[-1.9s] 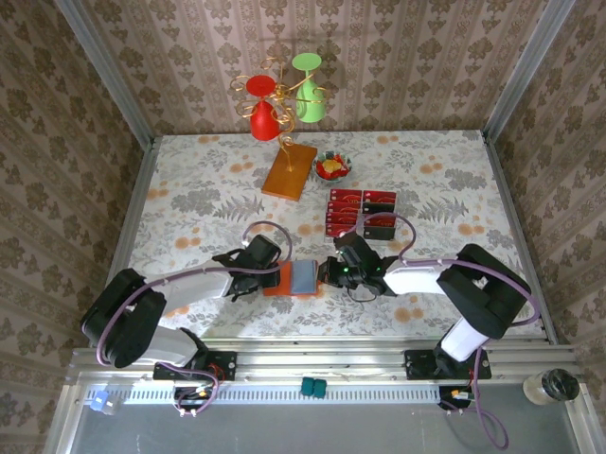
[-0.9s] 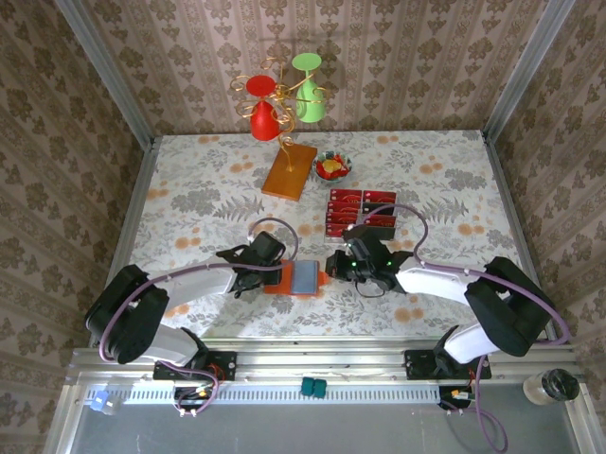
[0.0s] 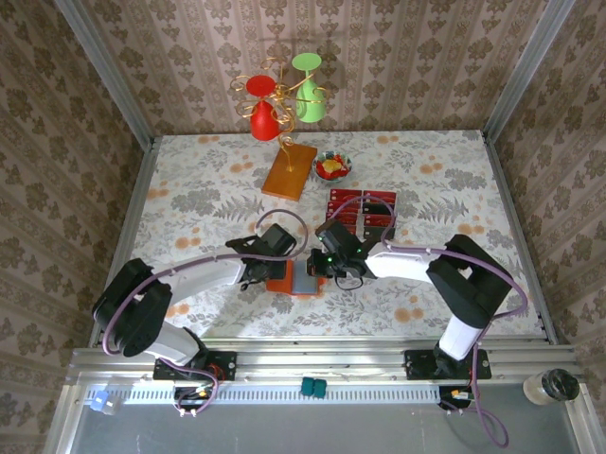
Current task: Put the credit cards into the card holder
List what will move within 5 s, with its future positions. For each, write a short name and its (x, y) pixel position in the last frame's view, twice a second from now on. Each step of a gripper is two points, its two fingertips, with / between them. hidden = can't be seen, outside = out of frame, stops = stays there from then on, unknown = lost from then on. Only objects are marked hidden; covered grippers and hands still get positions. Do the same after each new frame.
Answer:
robot's left gripper: (261, 265)/(278, 266) (266, 270)/(285, 272) (263, 270)/(286, 271) (269, 269)/(290, 271) (269, 271)/(286, 273) (269, 270)/(286, 272) (270, 270)/(286, 272) (263, 269)/(283, 271) (244, 263)/(264, 261) (237, 267)/(256, 263) (240, 269)/(259, 265)
robot's right gripper: (309, 268)/(310, 268) (313, 268)/(314, 268) (310, 270)/(310, 271) (306, 270)/(306, 270) (301, 269)/(308, 270) (299, 264)/(311, 267) (295, 266)/(304, 269) (290, 265)/(302, 270) (271, 263)/(286, 268) (266, 267)/(281, 273) (277, 271)/(279, 272)

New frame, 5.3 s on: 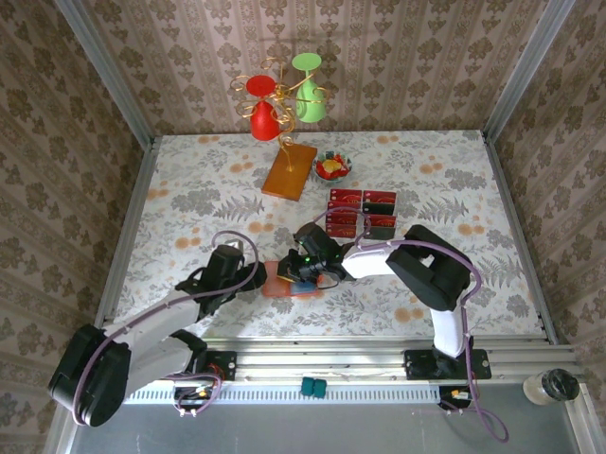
orange card holder: (292, 278) (293, 278) (293, 278) (296, 277) (302, 276) (306, 274) (310, 272) stops
robot's left gripper: (241, 273)/(261, 269) (250, 276)/(270, 274) (251, 274)/(271, 273) (252, 273)/(272, 272) (260, 268)/(281, 268) (269, 266)/(289, 267) (273, 268)/(294, 269) (265, 264)/(290, 264) (267, 272)/(292, 273) stops
robot's right gripper: (278, 273)/(280, 274) (280, 272)/(282, 273) (300, 252)/(313, 256) (323, 272)/(330, 273) (343, 274)/(344, 274) (342, 261)/(350, 263) (315, 259)/(316, 259) (306, 264)/(306, 265) (303, 264)/(304, 264) (303, 249)/(314, 251) (328, 221)/(344, 214)

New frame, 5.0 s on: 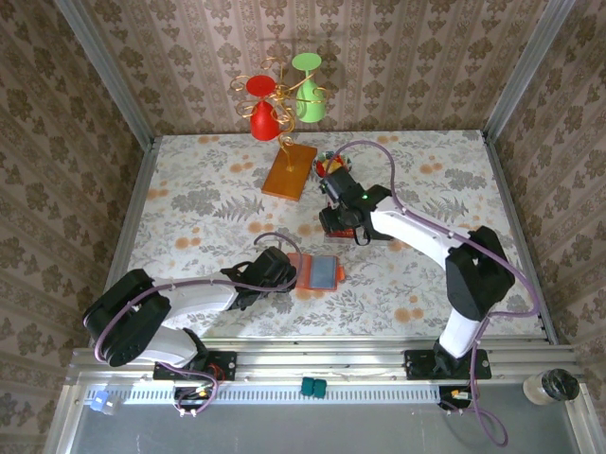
red credit card: (341, 230) (341, 230) hidden hidden hidden (314, 245) (307, 262) (307, 264) (307, 264) (308, 261) (314, 261)
robot's right gripper: (329, 221)/(345, 214) (335, 225)/(347, 217) (339, 229)/(346, 223) (340, 227)/(342, 225) (334, 220)/(334, 219) (318, 246)/(319, 246) (312, 259)/(312, 259) (311, 262)/(312, 262) (312, 263)/(313, 263) (312, 261)/(313, 261) (323, 264)/(323, 264)

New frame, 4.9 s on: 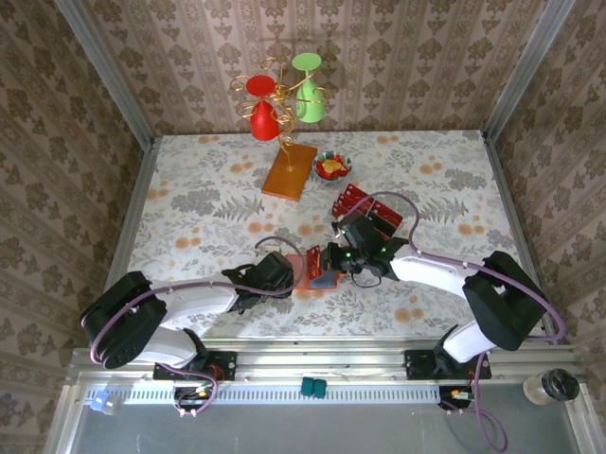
red credit card: (313, 262) (315, 257) (313, 260) (314, 261) (314, 263) (312, 266) (313, 269) (313, 271) (310, 271) stops
robot's right gripper: (320, 262)/(320, 262) (321, 258)/(322, 258) (319, 260)/(320, 261) (322, 263)/(322, 264) (319, 263)/(320, 264) (317, 267)/(318, 267) (319, 270)/(319, 270) (320, 272)/(320, 273) (318, 274)/(318, 274) (309, 272)/(317, 275) (316, 267)/(319, 267)

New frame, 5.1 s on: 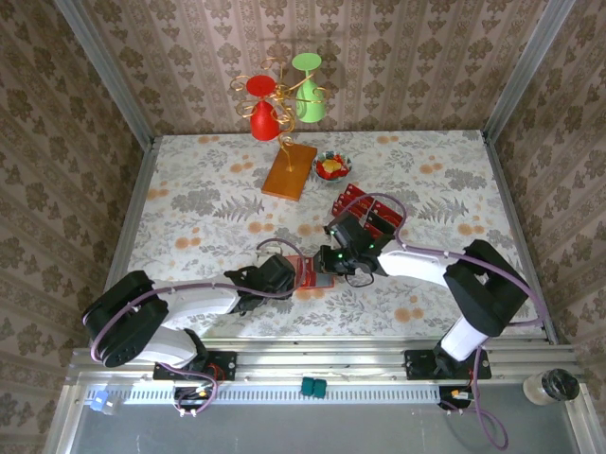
red credit card: (305, 271) (300, 271) (297, 271) (293, 272) (291, 272) stops
robot's left gripper: (263, 277)/(286, 279) (263, 277)/(286, 279) (253, 269)/(276, 268) (254, 272)/(276, 272) (251, 272)/(274, 271) (249, 274)/(272, 274) (249, 274)/(272, 273) (249, 274)/(271, 273) (249, 273)/(271, 273) (240, 266)/(263, 263) (246, 271)/(268, 268)
robot's right gripper: (315, 267)/(318, 267) (308, 271)/(311, 272) (305, 272)/(308, 272) (299, 273)/(302, 273) (298, 273)/(300, 273) (299, 270)/(302, 270) (298, 269)/(300, 269) stops

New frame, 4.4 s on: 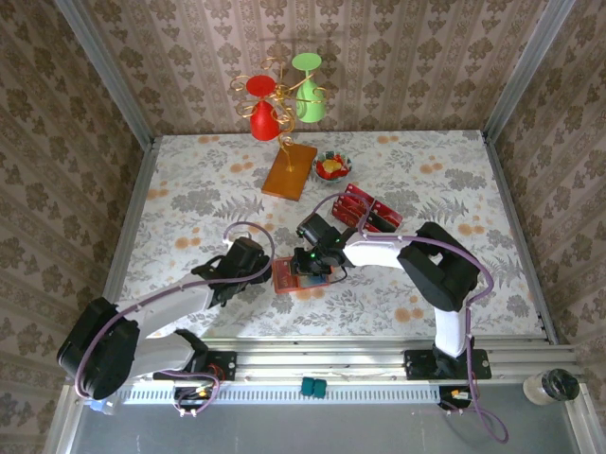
robot's left gripper: (240, 266)/(263, 263) (245, 270)/(268, 267) (247, 272)/(269, 269) (247, 272)/(268, 270) (243, 272)/(265, 269) (245, 266)/(268, 264) (255, 258)/(278, 256) (272, 261)/(294, 258) (276, 266)/(298, 265) stops
robot's right gripper: (293, 271)/(296, 272) (293, 271)/(296, 271) (296, 269)/(297, 269) (296, 270)/(297, 270) (294, 271)/(295, 271) (290, 271)/(291, 271) (290, 269)/(291, 269) (302, 255)/(302, 255) (309, 255)/(309, 255) (309, 260)/(310, 260) (305, 262)/(305, 262)

